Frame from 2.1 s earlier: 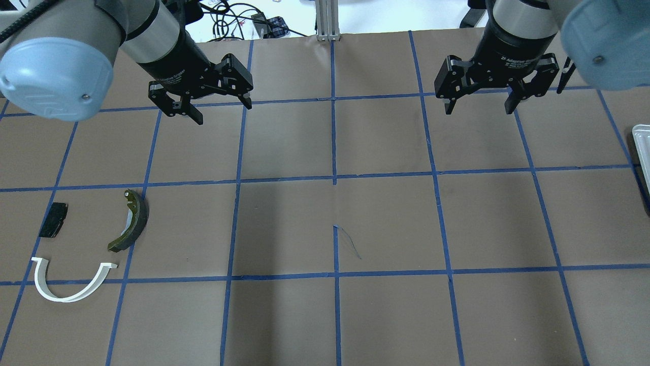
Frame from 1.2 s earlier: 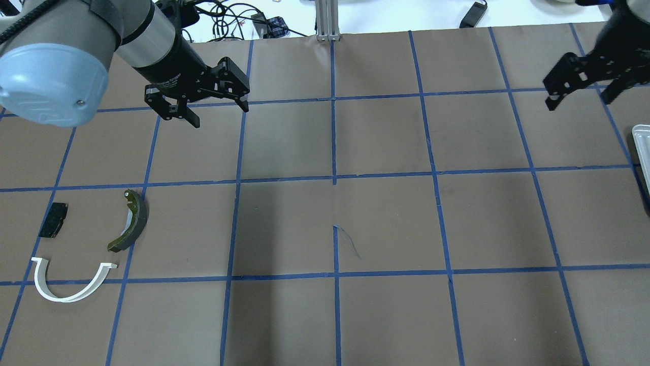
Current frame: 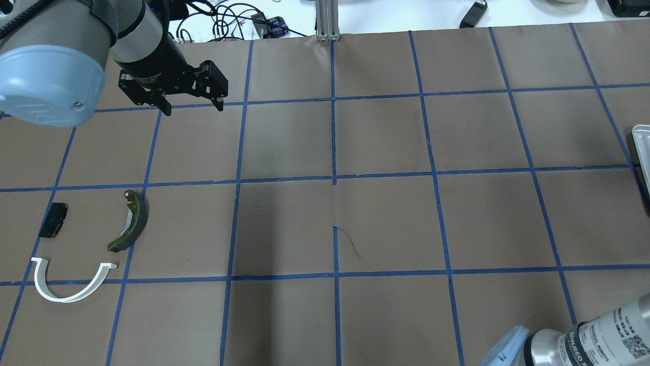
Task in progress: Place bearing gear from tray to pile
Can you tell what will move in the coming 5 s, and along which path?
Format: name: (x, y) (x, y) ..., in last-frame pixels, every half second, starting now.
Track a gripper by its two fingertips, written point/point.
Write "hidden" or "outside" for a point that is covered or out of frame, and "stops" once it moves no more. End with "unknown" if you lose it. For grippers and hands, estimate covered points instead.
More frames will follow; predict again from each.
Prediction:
small black bearing gear: hidden hidden hidden hidden hidden hidden hidden (599, 120) (508, 140) (396, 166) (316, 185)
robot's left gripper: (172, 111)/(219, 106) (171, 112)/(219, 107) (159, 122)/(208, 118) (156, 123)/(206, 120) (167, 122)/(215, 117) stops
robot's right gripper: outside outside outside outside outside outside outside (647, 113)/outside (487, 127)/(493, 127) (373, 159)/(379, 159) (318, 186)/(324, 188)

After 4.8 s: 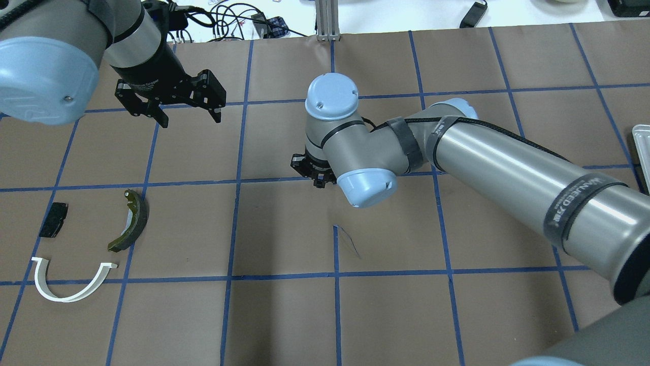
small black bearing gear: (319, 183) (311, 188) (303, 194) stops
robot's right gripper: (326, 181)/(331, 182) (315, 188)/(328, 189) (357, 150)/(392, 146) (475, 116)/(511, 102) (619, 127)/outside outside outside outside outside outside outside

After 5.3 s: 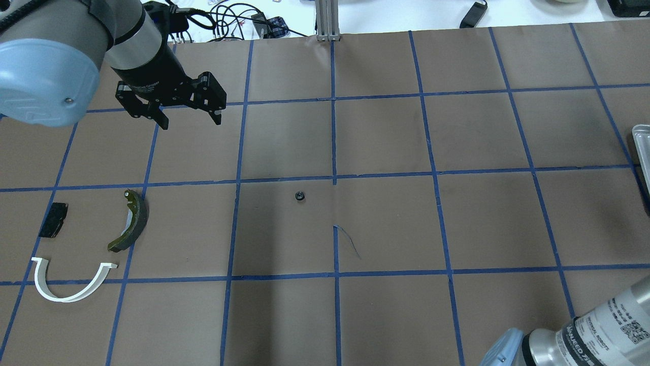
small black bearing gear: hidden (595, 111) (488, 121) (417, 145) (359, 173) (316, 194) stops
robot's right gripper: outside (628, 98)/(633, 95) (497, 107)/(503, 106) (394, 145)/(400, 145) (336, 180)/(341, 181) (326, 185)/(335, 186) (346, 143)/(381, 145) (428, 95)/(475, 92) (440, 93)/(495, 89) (444, 102)/(499, 95) (445, 105)/(501, 97)

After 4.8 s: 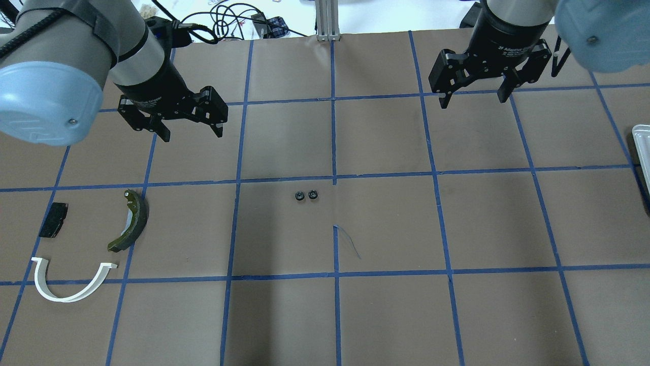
robot's left gripper: (171, 138)/(219, 133) (171, 137)/(219, 133) (171, 137)/(219, 133) (171, 137)/(219, 133) (171, 137)/(219, 133) (171, 137)/(219, 133) (171, 137)/(219, 133) (170, 137)/(218, 133) (176, 140)/(223, 135) (228, 168)/(272, 159) (269, 206)/(303, 186)

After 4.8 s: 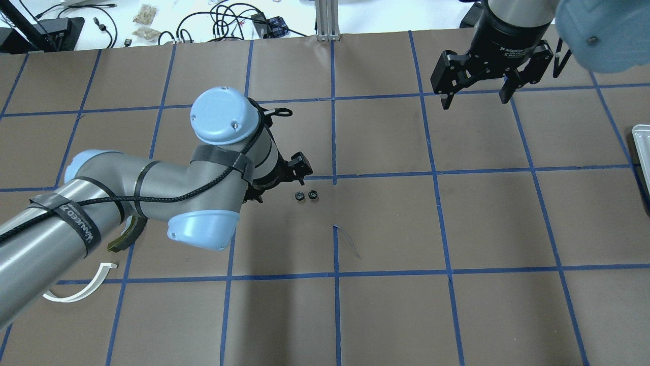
small black bearing gear: (313, 194) (313, 194) (313, 194) (313, 194) (313, 194) (313, 194) (313, 194) (313, 194) (313, 192) (281, 165) (228, 147)
robot's left gripper: (262, 197)/(300, 181) (282, 213)/(310, 189) (288, 204)/(314, 178) (292, 197)/(316, 172) (298, 209)/(321, 182) (307, 211)/(326, 183) (307, 204)/(324, 179) (307, 200)/(317, 183) (309, 193)/(314, 186) (293, 163)/(299, 156) (229, 146)/(238, 140)

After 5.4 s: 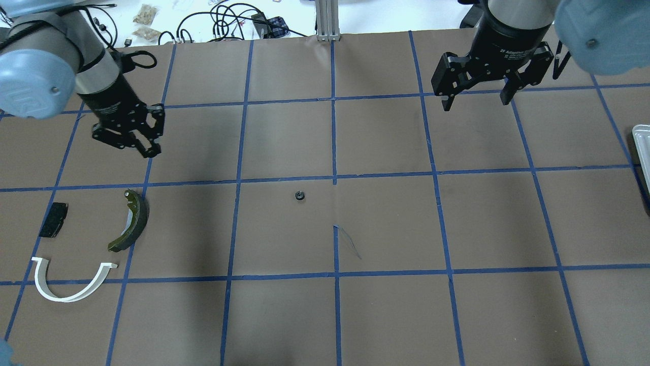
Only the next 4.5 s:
small black bearing gear: (300, 196) (300, 196) (300, 196) (300, 196) (300, 196) (300, 196) (300, 196) (299, 195) (274, 183) (247, 172)
small black bearing gear: (149, 153) (131, 181) (112, 210) (103, 224) (103, 224) hidden hidden hidden hidden (103, 224)
robot's left gripper: (148, 154)/(159, 151) (76, 186)/(86, 184) (86, 213)/(97, 212) (88, 204)/(125, 199) (191, 189)/(228, 181) (257, 190)/(291, 180) (277, 199)/(311, 190) (286, 200)/(306, 194) (281, 188)/(292, 185) (205, 171)/(217, 168)

